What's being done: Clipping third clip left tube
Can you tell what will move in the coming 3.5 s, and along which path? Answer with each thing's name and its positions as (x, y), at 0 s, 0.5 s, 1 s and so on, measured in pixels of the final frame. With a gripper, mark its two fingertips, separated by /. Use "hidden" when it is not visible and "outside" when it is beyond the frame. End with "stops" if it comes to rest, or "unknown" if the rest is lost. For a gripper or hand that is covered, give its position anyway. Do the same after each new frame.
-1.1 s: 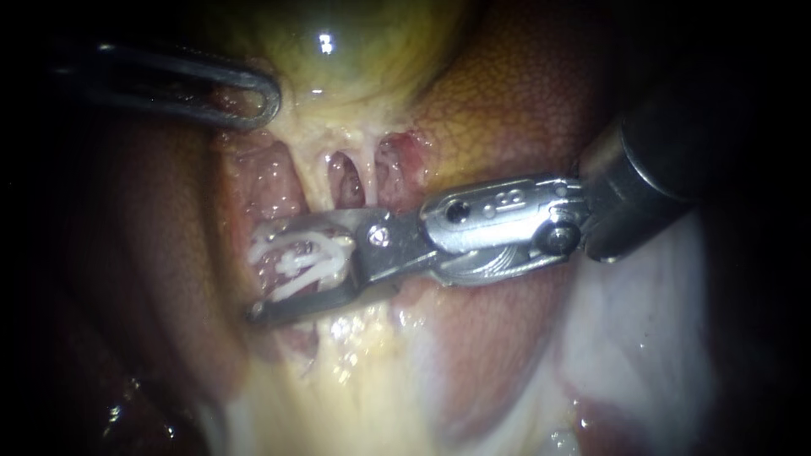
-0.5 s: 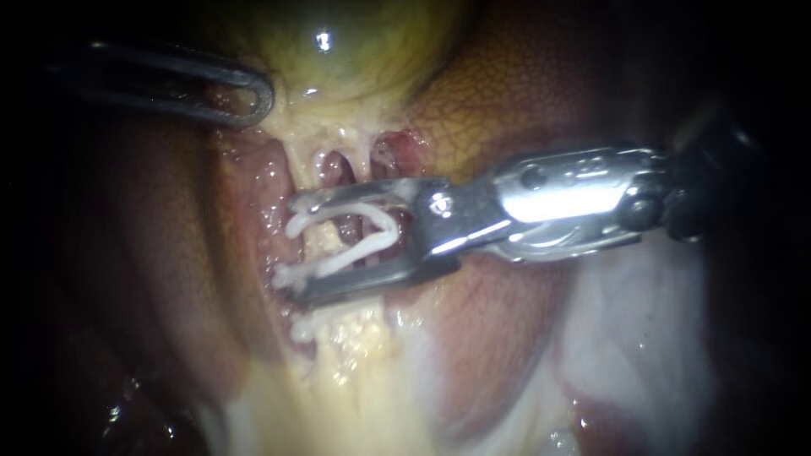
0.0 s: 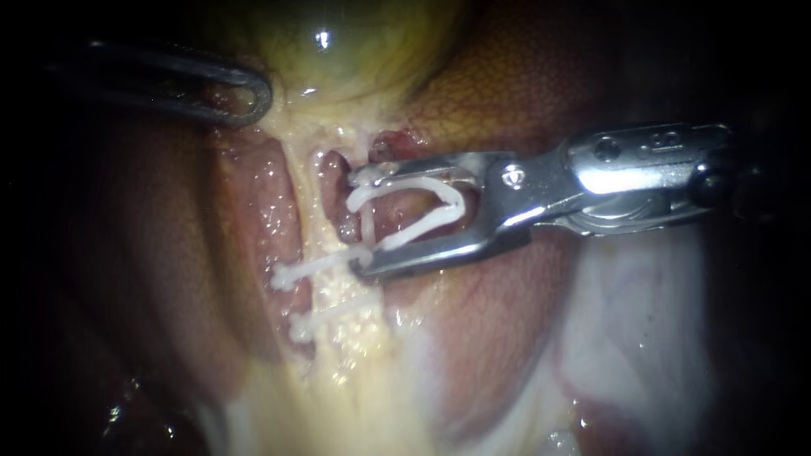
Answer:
white surgical clip: (407, 212) (403, 224) (384, 210) (365, 197) (336, 188) (309, 182) (297, 175) (286, 170)
right gripper: (352, 176)/(354, 267) (352, 193)/(356, 275) (336, 182)/(337, 257) (321, 172)/(318, 240) (286, 165)/(293, 230) (253, 163)/(268, 220) (241, 166)/(248, 203) (232, 168)/(232, 190)

